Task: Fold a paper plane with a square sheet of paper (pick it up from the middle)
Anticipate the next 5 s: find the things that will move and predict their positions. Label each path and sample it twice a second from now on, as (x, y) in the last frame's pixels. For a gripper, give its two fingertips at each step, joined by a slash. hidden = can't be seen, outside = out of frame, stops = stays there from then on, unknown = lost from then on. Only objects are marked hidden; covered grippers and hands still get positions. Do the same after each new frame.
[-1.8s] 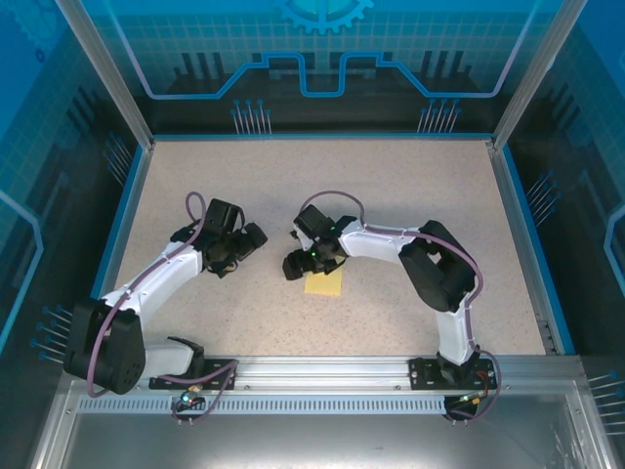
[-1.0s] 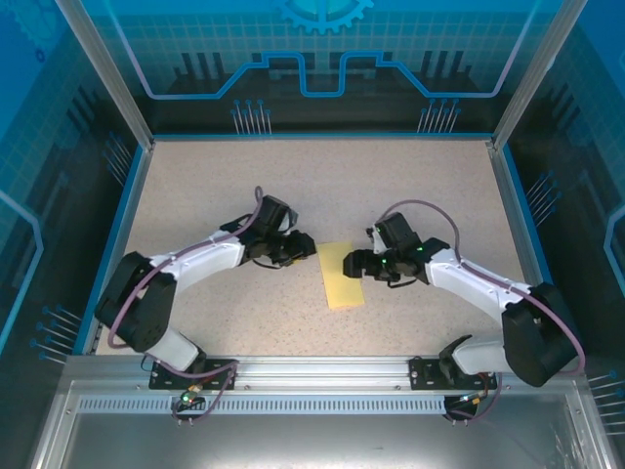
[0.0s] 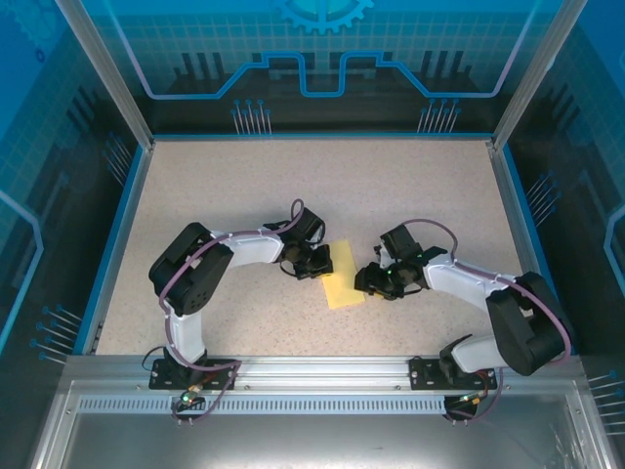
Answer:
robot's left gripper: (329, 273)/(329, 273) (328, 273)/(329, 273) (328, 273)/(329, 273) (329, 273)/(329, 273) (327, 254)/(328, 254) (324, 261)/(324, 261) stops
robot's right gripper: (357, 288)/(370, 292) (353, 295)/(365, 298) (353, 291)/(357, 293) (342, 283)/(342, 283) (336, 281)/(336, 281) stops

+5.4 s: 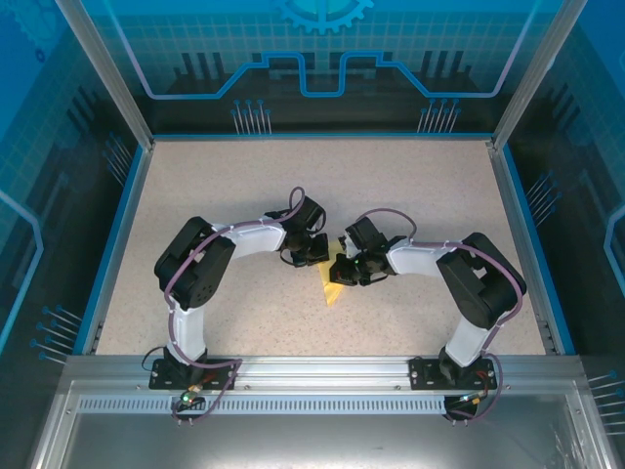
robot's left gripper: (324, 261)/(324, 261) (324, 261)/(324, 261) (324, 261)/(324, 261) (324, 261)/(324, 261) (304, 243)/(307, 241) (310, 257)/(312, 256) (325, 272)/(326, 272) (325, 279)/(326, 279) stops
robot's right gripper: (331, 280)/(331, 280) (331, 281)/(332, 281) (333, 281)/(333, 281) (332, 281)/(334, 282) (323, 279)/(334, 282) (328, 281)/(334, 282) (333, 282)/(333, 282) (333, 282)/(333, 282) (333, 282)/(333, 282) (337, 283)/(337, 283) (347, 276)/(347, 276)

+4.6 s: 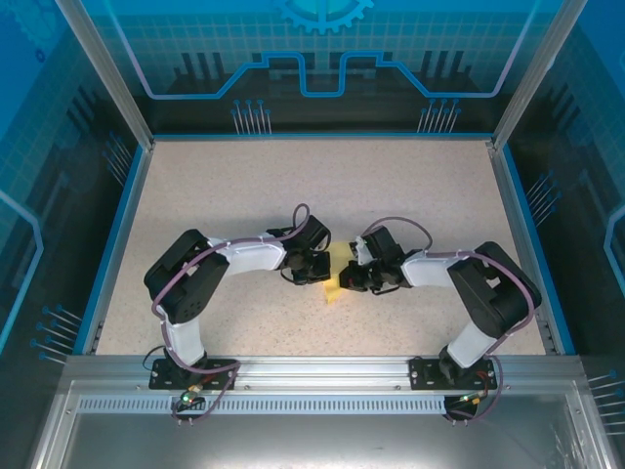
robot's right gripper: (340, 284)/(340, 284) (342, 273)/(342, 273) (349, 271)/(349, 271) (356, 258)/(356, 258) (334, 291)/(334, 291) (332, 297)/(332, 297) (333, 300)/(333, 300) (329, 301)/(329, 301) (335, 311)/(335, 311) (331, 286)/(331, 286) (328, 296)/(328, 296)

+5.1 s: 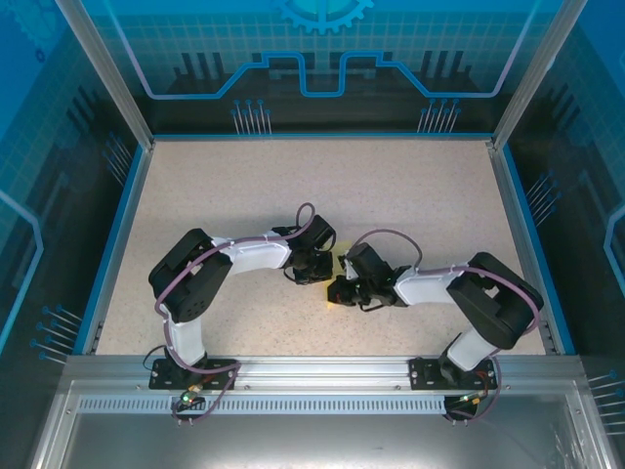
robot's left gripper: (323, 279)/(323, 279) (323, 278)/(324, 278) (324, 278)/(324, 278) (324, 276)/(325, 276) (330, 299)/(331, 299) (330, 303)/(331, 303) (331, 303)/(331, 303) (331, 303)/(331, 303) (330, 303)/(330, 303) (330, 286)/(336, 285) (330, 283)/(331, 283)
robot's right gripper: (329, 298)/(329, 298) (336, 300)/(336, 300) (336, 287)/(336, 287) (335, 286)/(335, 286) (335, 287)/(335, 287) (336, 285)/(336, 285) (337, 292)/(337, 292) (344, 282)/(344, 282) (364, 257)/(364, 257) (357, 265)/(368, 271) (351, 269)/(361, 275)

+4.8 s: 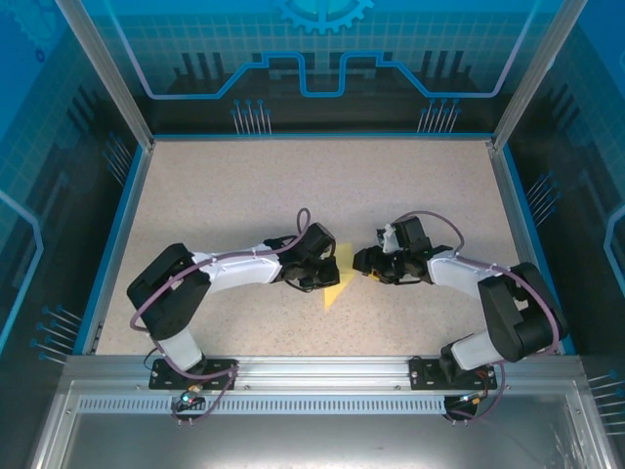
yellow sheet of paper: (335, 271) (335, 271) (335, 271) (333, 269) (343, 250) (355, 259) (358, 265) (358, 267) (358, 269) (359, 273) (365, 278)
robot's left gripper: (333, 281)/(335, 281) (325, 283)/(325, 283) (325, 283)/(325, 283) (323, 282)/(323, 282) (307, 257)/(321, 254) (299, 263)/(322, 261) (323, 272)/(342, 283) (337, 271)/(350, 286) (341, 277)/(347, 286) (343, 281)/(345, 284) (347, 284)/(349, 285)
robot's right gripper: (352, 266)/(363, 272) (348, 274)/(357, 279) (343, 272)/(351, 276) (337, 273)/(341, 276) (344, 262)/(344, 262) (352, 268)/(352, 268) (357, 273)/(357, 273) (358, 272)/(358, 272) (355, 271)/(357, 273) (355, 272)/(359, 276) (353, 248)/(370, 264)

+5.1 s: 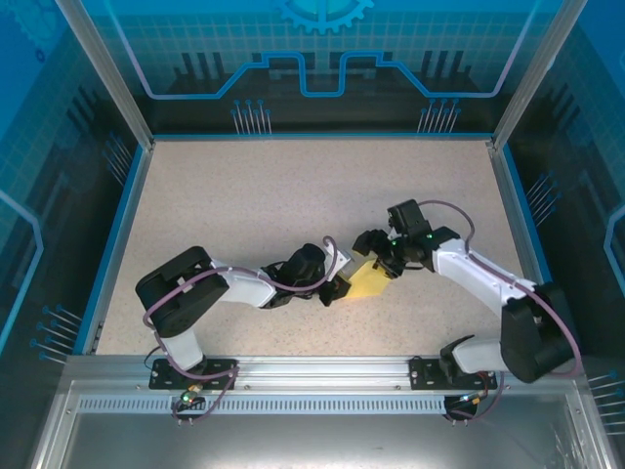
robot's left gripper: (348, 284)/(350, 286) (350, 290)/(351, 291) (349, 291)/(352, 292) (349, 293)/(353, 294) (342, 287)/(354, 289) (351, 286)/(354, 286) (350, 287)/(352, 287) (349, 286)/(351, 286) (346, 280)/(350, 280) (349, 272)/(351, 272) (349, 272)/(350, 272)
robot's right gripper: (356, 251)/(374, 266) (368, 273)/(384, 282) (365, 275)/(376, 282) (364, 277)/(375, 284) (365, 278)/(377, 286) (360, 274)/(374, 282) (360, 274)/(373, 281) (360, 275)/(373, 281) (360, 275)/(371, 280) (356, 274)/(371, 281) (355, 275)/(372, 282)

